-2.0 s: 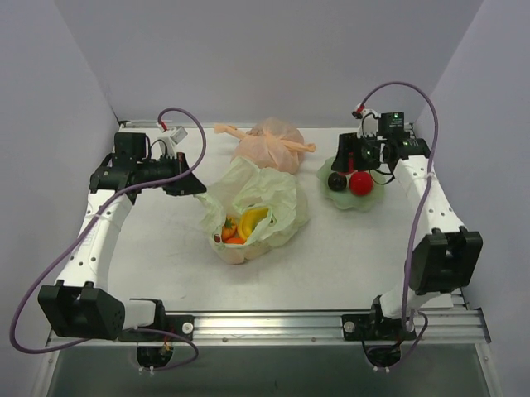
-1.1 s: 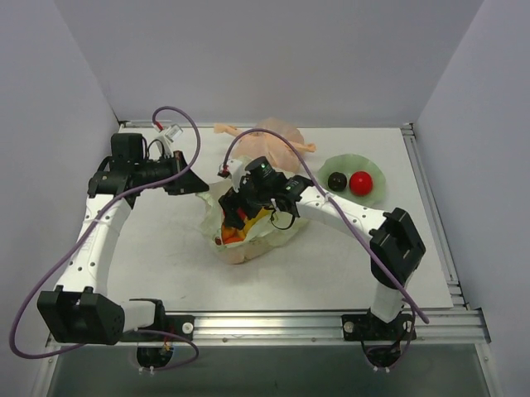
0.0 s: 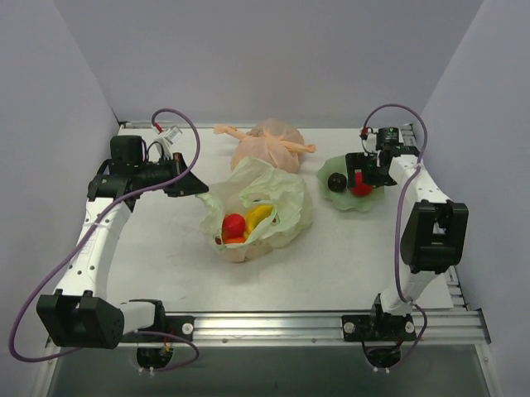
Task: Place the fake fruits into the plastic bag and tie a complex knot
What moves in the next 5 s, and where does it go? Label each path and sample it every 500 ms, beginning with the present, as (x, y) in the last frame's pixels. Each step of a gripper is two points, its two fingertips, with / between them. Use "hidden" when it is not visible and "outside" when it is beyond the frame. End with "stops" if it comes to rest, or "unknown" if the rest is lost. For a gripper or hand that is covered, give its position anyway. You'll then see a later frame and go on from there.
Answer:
red apple: (360, 183) (353, 167) (345, 150) (315, 146) (249, 187) (250, 198) (261, 193) stops
dark round fruit: (337, 181) (338, 180) (339, 179) (340, 178) (340, 178) hidden hidden (340, 177) (340, 176) (340, 174) (297, 168)
robot's right gripper: (347, 186)/(373, 184) (350, 184)/(375, 183) (351, 186)/(371, 184) (295, 150)/(313, 139) (220, 212)/(230, 194) (251, 199)/(269, 180) (270, 183)/(288, 161) (332, 166)/(356, 166) (330, 181)/(352, 177) (332, 183)/(344, 181) (310, 157)/(322, 149)

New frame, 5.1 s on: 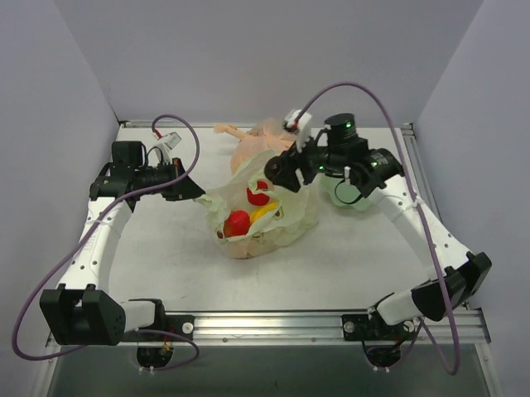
light green plastic bag: (263, 205) (258, 213) (258, 213) (258, 213) (258, 216) (265, 213) (274, 208) (280, 206) (281, 206) (282, 209) (282, 211)
red apple: (238, 222) (238, 222) (238, 223) (238, 223) (238, 225) (250, 219) (264, 212) (268, 211) (265, 213) stops
red apple: (258, 193) hidden (253, 197) (253, 197) hidden hidden (279, 193) (282, 194) (283, 197) (284, 201) (285, 204)
dark round fruit: (276, 169) (243, 208) (249, 206) (249, 206) (248, 207) hidden hidden hidden hidden hidden hidden
robot's left gripper: (205, 193)/(205, 193) (206, 189)/(206, 189) (206, 189)/(206, 189) (206, 189)/(206, 189) (205, 191)/(205, 191) (205, 191)/(205, 191) (207, 175)/(207, 175) (199, 169)/(212, 173) (237, 171)/(245, 182) (267, 168)/(270, 185) (275, 177)/(275, 196)
robot's right gripper: (275, 179)/(284, 167) (242, 219)/(249, 206) (262, 198)/(273, 175) (259, 195)/(263, 180) (257, 200)/(259, 185) (269, 184)/(269, 184) (300, 169)/(300, 169) (290, 187)/(290, 187) (286, 179)/(286, 179) (283, 188)/(283, 188) (283, 193)/(283, 193)

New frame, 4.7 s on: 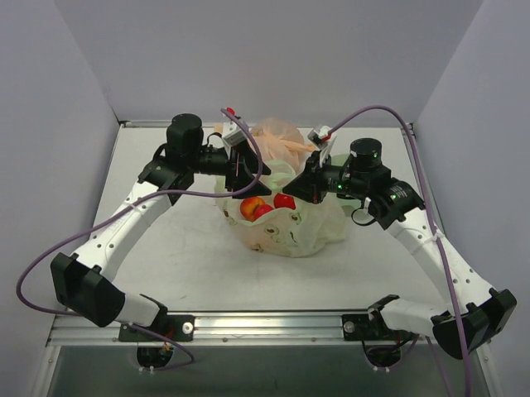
light green plastic bag: (282, 210) (282, 211) (284, 213) (283, 213) (284, 213) (283, 212) (283, 212) (282, 211) (270, 203) (275, 217) (273, 227)
red apple: (284, 203) (285, 204) (285, 207) (285, 205) (284, 204) (285, 203) (285, 203) (284, 203) (267, 194) hidden hidden
robot's left gripper: (271, 172)/(273, 192) (275, 181)/(276, 194) (275, 188)/(275, 188) (275, 185)/(275, 185) (275, 182)/(275, 182) (244, 152)/(253, 169) (218, 151)/(231, 171) (233, 167)/(236, 173) (212, 160)/(212, 160) (240, 232)/(240, 232) (228, 271)/(228, 271)
robot's right gripper: (283, 189)/(283, 189) (283, 194)/(283, 194) (293, 210)/(306, 187) (290, 206)/(296, 175) (286, 206)/(287, 189) (284, 198)/(284, 198) (285, 197)/(285, 197) (286, 198)/(286, 198) (304, 185)/(304, 185) (305, 204)/(305, 204) (309, 217)/(309, 217)

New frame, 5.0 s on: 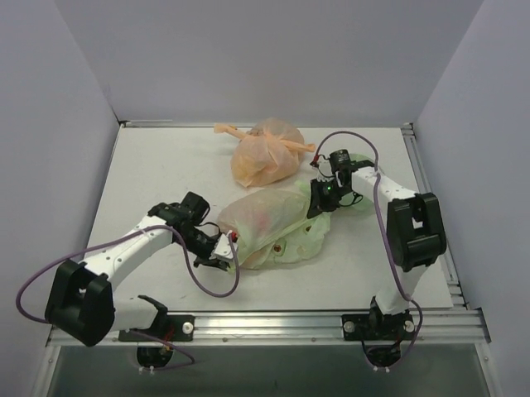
light green plastic bag: (273, 227) (271, 221) (268, 218) stops
robot's left gripper: (228, 271)/(228, 271) (236, 249)/(236, 249) (251, 232)/(251, 232) (261, 191)/(261, 191) (264, 183)/(264, 183) (268, 190)/(268, 190) (245, 177)/(248, 183) (262, 191)/(263, 199) (271, 185)/(271, 185) (252, 171)/(254, 181) (244, 160)/(249, 172)
robot's right gripper: (309, 218)/(309, 218) (309, 198)/(309, 198) (278, 202)/(278, 202) (267, 211)/(267, 211) (262, 218)/(264, 212) (262, 213)/(262, 213) (263, 212)/(263, 212) (262, 212)/(262, 212) (260, 217)/(260, 211) (262, 213)/(262, 213) (261, 220)/(261, 220)

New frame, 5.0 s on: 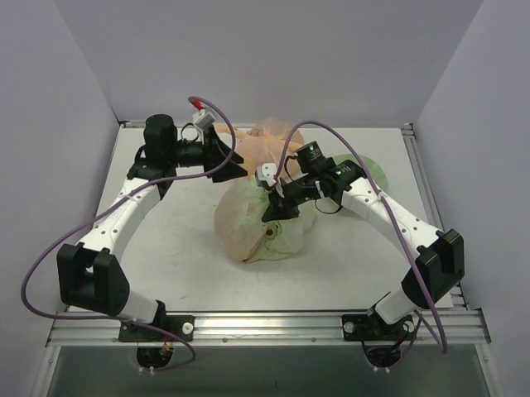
light green plastic bag: (264, 218) (264, 217) (265, 212) (271, 221) (275, 232) (276, 238) stops
robot's left gripper: (244, 160)/(249, 172) (258, 179)/(258, 180) (253, 152)/(253, 152) (256, 162)/(256, 162) (273, 215)/(273, 215) (280, 214)/(280, 214) (278, 206)/(278, 206) (277, 207)/(277, 207) (268, 202)/(268, 202) (281, 233)/(281, 233) (285, 217)/(285, 217)
robot's right gripper: (261, 220)/(261, 220) (262, 221)/(262, 221) (264, 194)/(264, 194) (262, 184)/(262, 184) (276, 213)/(276, 213) (293, 214)/(302, 214) (300, 210)/(309, 193) (292, 222)/(293, 203) (295, 209)/(295, 207) (285, 214)/(285, 214) (286, 213)/(286, 213)

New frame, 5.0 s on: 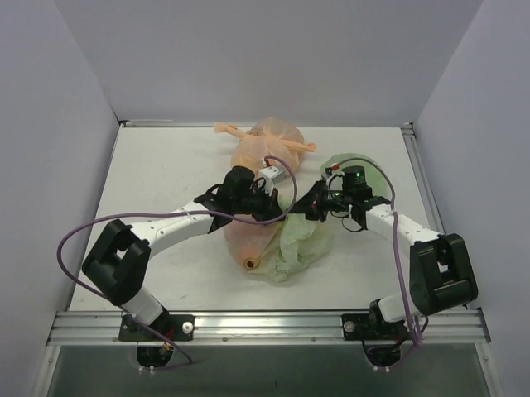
light green plastic bag: (279, 238) (281, 228) (283, 228) (287, 231) (293, 228) (293, 228) (290, 230) stops
robot's left gripper: (285, 216)/(285, 216) (276, 183)/(276, 183) (287, 223)/(287, 223) (297, 218)/(297, 218) (301, 214)/(301, 214) (300, 218)/(300, 218) (305, 215)/(305, 215) (298, 213)/(298, 213) (302, 210)/(302, 210) (306, 207)/(306, 207) (305, 197)/(305, 197)
robot's right gripper: (286, 213)/(286, 213) (286, 179)/(286, 179) (293, 208)/(293, 208) (287, 213)/(288, 213) (309, 212)/(320, 206) (314, 212)/(318, 212) (294, 221)/(300, 220) (285, 209)/(292, 209) (277, 211)/(284, 212) (280, 210)/(289, 208) (277, 200)/(283, 201)

